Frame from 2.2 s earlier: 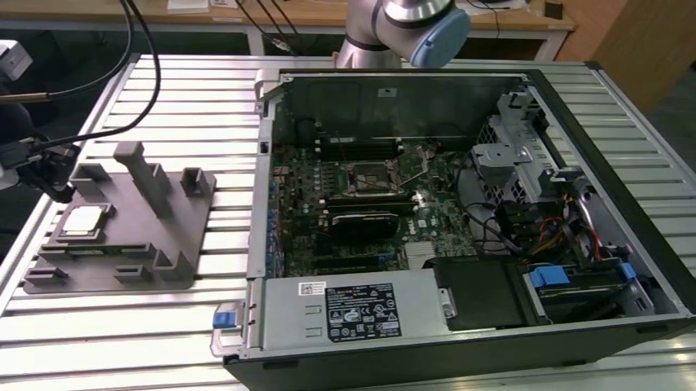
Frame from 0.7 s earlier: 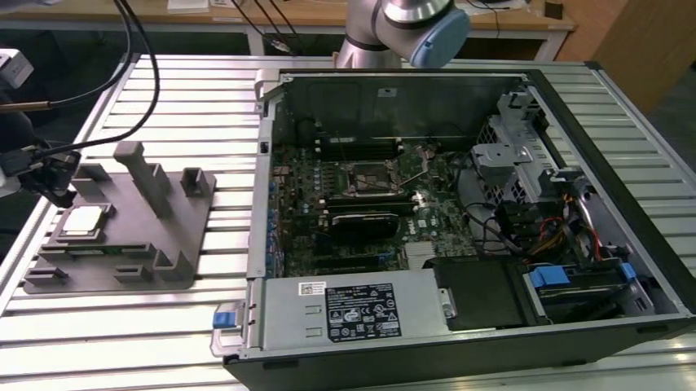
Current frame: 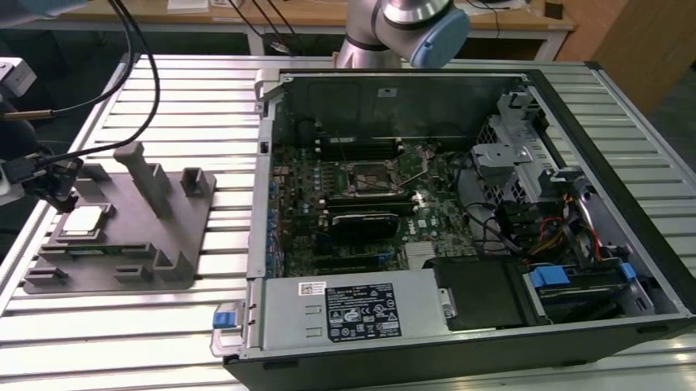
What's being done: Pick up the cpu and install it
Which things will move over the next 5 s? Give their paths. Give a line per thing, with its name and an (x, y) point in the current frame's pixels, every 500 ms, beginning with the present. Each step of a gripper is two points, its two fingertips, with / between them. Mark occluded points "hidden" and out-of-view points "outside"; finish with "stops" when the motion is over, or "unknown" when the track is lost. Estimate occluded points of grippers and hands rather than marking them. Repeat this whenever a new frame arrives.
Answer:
gripper: (70, 206)/(70, 206) (73, 209)/(72, 209) (76, 213)/(75, 213) (78, 214)/(77, 214) (79, 216)/(78, 216) (80, 218)/(80, 218) (81, 218)/(81, 218) (81, 218)/(81, 218) (86, 218)/(76, 218) (92, 218)/(70, 218) (97, 218)/(63, 217)

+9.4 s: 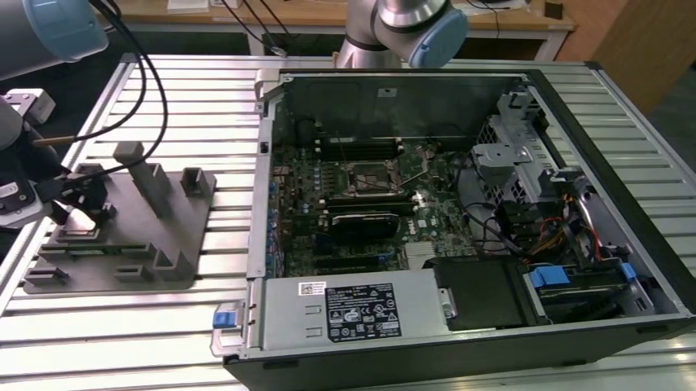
silver CPU chip: (83, 220) (83, 220) (83, 220) (83, 220) (83, 220) (83, 220) (83, 220) (81, 219) (78, 215) (73, 209) (66, 202)
gripper: (101, 218)/(68, 219) (102, 219)/(69, 220) (102, 219)/(69, 220) (102, 220)/(69, 220) (102, 220)/(70, 221) (101, 220)/(71, 221) (101, 220)/(71, 221) (100, 218)/(69, 219) (97, 215)/(66, 216) (90, 207)/(58, 208) (85, 201)/(52, 202)

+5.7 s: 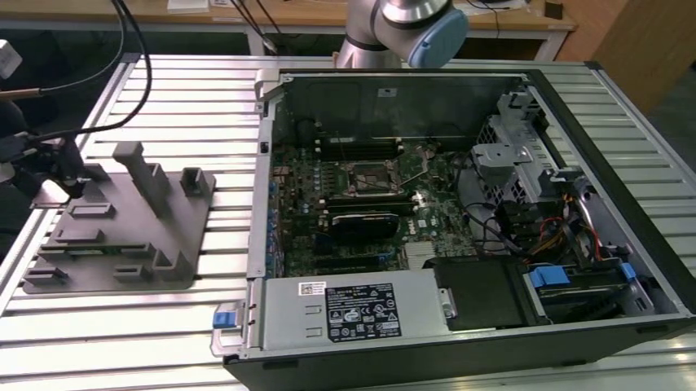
silver CPU chip: (55, 192) (47, 185) (39, 178) (31, 170) (24, 163) (17, 155) (11, 148) (5, 139) (0, 130) hidden hidden
gripper: (76, 191)/(42, 192) (70, 185)/(36, 185) (64, 178)/(29, 178) (58, 171)/(22, 171) (52, 164)/(15, 164) (46, 156)/(8, 157) (40, 149)/(1, 149) (32, 140)/outside (25, 131)/outside (17, 122)/outside (11, 115)/outside

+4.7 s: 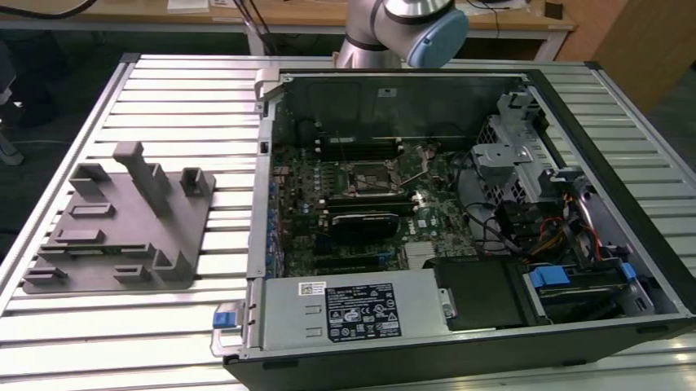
silver CPU chip: hidden hidden hidden hidden (0, 111) (3, 111) (7, 111) (12, 111) (16, 111) (22, 111) (28, 111)
gripper: (14, 119)/outside (10, 114)/outside (10, 113)/outside (15, 113)/outside (23, 113)/outside (30, 113)/outside (37, 113)/outside (42, 113)/outside (48, 113)/(5, 114) (54, 113)/(12, 114) (61, 113)/(19, 114)

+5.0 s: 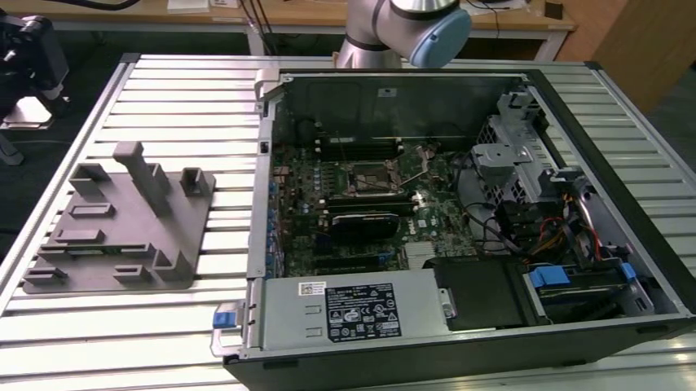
silver CPU chip: (28, 111) (34, 111) (43, 111) (53, 111) (65, 111) (78, 111) (91, 111) (104, 110) (117, 110) (129, 109) (140, 109)
gripper: (61, 113)/(19, 114) (68, 113)/(25, 114) (75, 113)/(33, 114) (85, 113)/(43, 114) (96, 113)/(54, 114) (108, 113)/(66, 114) (120, 113)/(78, 114) (133, 113)/(92, 114) (145, 113)/(103, 114) (156, 113)/(115, 113) (167, 113)/(126, 113)

